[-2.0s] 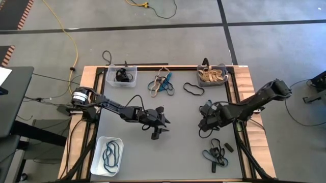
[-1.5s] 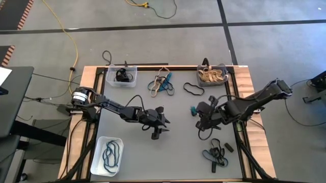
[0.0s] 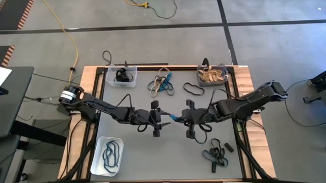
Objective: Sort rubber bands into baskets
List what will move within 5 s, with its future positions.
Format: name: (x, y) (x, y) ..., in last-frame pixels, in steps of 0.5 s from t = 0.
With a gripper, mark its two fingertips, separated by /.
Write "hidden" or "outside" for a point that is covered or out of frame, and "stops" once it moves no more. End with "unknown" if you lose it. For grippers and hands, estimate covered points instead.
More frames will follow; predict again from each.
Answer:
teal rubber band: (175, 118) (173, 119) (171, 120) (149, 130) (117, 147) (112, 157) (112, 157) (111, 155) stops
robot's left gripper: (170, 114)/(171, 122) (170, 111)/(172, 119) (170, 116)/(170, 116) (151, 122)/(151, 122) (120, 142)/(120, 142) (111, 152)/(111, 152) (105, 151)/(105, 153) (111, 147)/(110, 155) (126, 124)/(127, 132) (136, 117)/(139, 124) (152, 116)/(153, 123)
robot's right gripper: (176, 121)/(176, 120) (172, 123)/(172, 123) (173, 124)/(173, 124) (175, 129)/(174, 121) (178, 127)/(178, 118) (185, 129)/(185, 120) (196, 134)/(197, 125) (207, 142)/(208, 134) (198, 124)/(201, 116) (193, 117)/(196, 110) (192, 114)/(194, 110)

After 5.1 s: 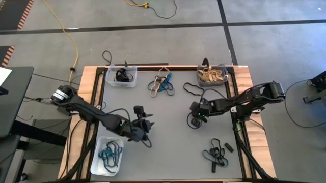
short black rubber band: hidden (191, 113) (180, 120) (178, 120) (177, 120) (177, 120) hidden hidden hidden hidden hidden
robot's left gripper: (153, 115)/(154, 122) (157, 111)/(158, 117) (167, 112)/(168, 119) (175, 115)/(175, 122) (177, 114)/(177, 121) (177, 118)/(177, 118) (177, 119)/(177, 119) (168, 105)/(168, 105) (139, 77)/(139, 77) (126, 71)/(126, 71) (123, 72)/(125, 74)
robot's right gripper: (192, 113)/(193, 111) (189, 113)/(189, 112) (178, 119)/(178, 119) (175, 119)/(175, 119) (174, 119)/(174, 118) (174, 119)/(174, 118) (174, 119)/(174, 115) (175, 119)/(176, 110) (179, 120)/(180, 111) (185, 133)/(186, 124) (197, 146)/(197, 138)

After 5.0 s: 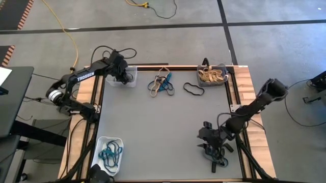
short black rubber band: hidden hidden hidden hidden hidden hidden hidden hidden hidden (186, 126) (172, 121)
long black rubber band: hidden hidden hidden hidden hidden hidden hidden (193, 131) (199, 130) (201, 135) (202, 134)
short black rubber band: hidden (213, 152) (210, 150) (207, 148) (204, 145) (202, 143) stops
robot's left gripper: (123, 72)/(125, 74) (127, 68)/(131, 73) (140, 82)/(143, 89) (144, 90)/(147, 98) (145, 94)/(148, 102) (149, 103)/(150, 111) (153, 109)/(153, 117) (162, 109)/(162, 118) (167, 115)/(166, 123) (171, 113)/(171, 122) (173, 114)/(172, 123)
robot's right gripper: (197, 146)/(197, 138) (211, 156)/(210, 148) (216, 159)/(216, 151) (216, 156)/(216, 153) (212, 148)/(212, 148) (212, 140)/(212, 140) (221, 145)/(221, 145) (201, 137)/(201, 137) (207, 132)/(207, 132) (187, 129)/(187, 129) (172, 124)/(172, 124)

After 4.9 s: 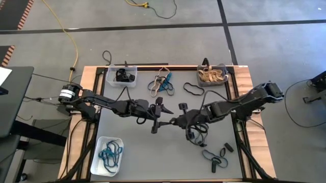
short black rubber band: (173, 121) (171, 120) (172, 119) (171, 116) (164, 101) hidden hidden hidden hidden (124, 78) (124, 78)
robot's left gripper: (173, 114)/(172, 123) (171, 117)/(169, 125) (171, 119)/(170, 122) (171, 120)/(171, 120) (164, 103)/(164, 103) (138, 72)/(138, 72) (128, 76)/(128, 76) (129, 74)/(133, 79) (151, 83)/(153, 90) (169, 111)/(167, 120) (186, 126)/(183, 135)
robot's right gripper: (174, 124)/(174, 124) (172, 123)/(172, 122) (172, 122)/(172, 122) (173, 120)/(173, 118) (179, 118)/(180, 109) (184, 124)/(186, 116) (187, 129)/(188, 120) (189, 130)/(191, 121) (202, 135)/(204, 126) (208, 140)/(210, 131) (205, 141)/(207, 133)

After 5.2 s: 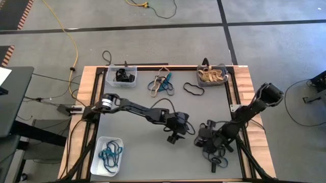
long black rubber band: (202, 134) (198, 133) (197, 133) (196, 133) (195, 133) (194, 132) (185, 124) (173, 113) hidden hidden hidden
robot's left gripper: (188, 130)/(185, 138) (190, 133)/(185, 141) (188, 132)/(184, 140) (191, 134)/(186, 142) (187, 135)/(183, 142) (184, 137)/(181, 141) (183, 130)/(183, 130) (158, 94)/(158, 94) (123, 70)/(123, 70) (109, 78)/(109, 78) (114, 76)/(115, 77)
robot's right gripper: (199, 140)/(201, 133) (193, 135)/(194, 130) (195, 137)/(196, 133) (199, 141)/(200, 136) (190, 137)/(191, 132) (192, 139)/(192, 135) (194, 138)/(194, 134) (194, 136)/(195, 131) stops

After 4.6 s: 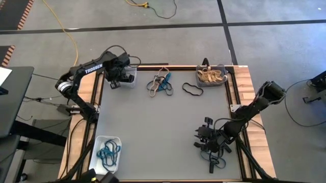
short black rubber band: (197, 145) (197, 145) (197, 145) (197, 145) (197, 145) (197, 145) (193, 142) (185, 138) (182, 135) (179, 132) (178, 131)
robot's left gripper: (109, 79)/(109, 79) (115, 74)/(116, 76) (127, 70)/(131, 75) (144, 81)/(146, 86) (161, 99)/(160, 106) (167, 115)/(165, 122) (170, 121)/(168, 128) (179, 128)/(176, 136) (180, 129)/(178, 137) (180, 130)/(179, 132) (177, 128)/(177, 128)
robot's right gripper: (195, 136)/(195, 131) (194, 134)/(195, 130) (194, 134)/(195, 130) (195, 141)/(195, 137) (199, 149)/(199, 145) (201, 148)/(200, 144) (199, 147)/(199, 147) (189, 140)/(189, 140) (180, 133)/(180, 132) (180, 133)/(180, 132) (183, 133)/(183, 127)

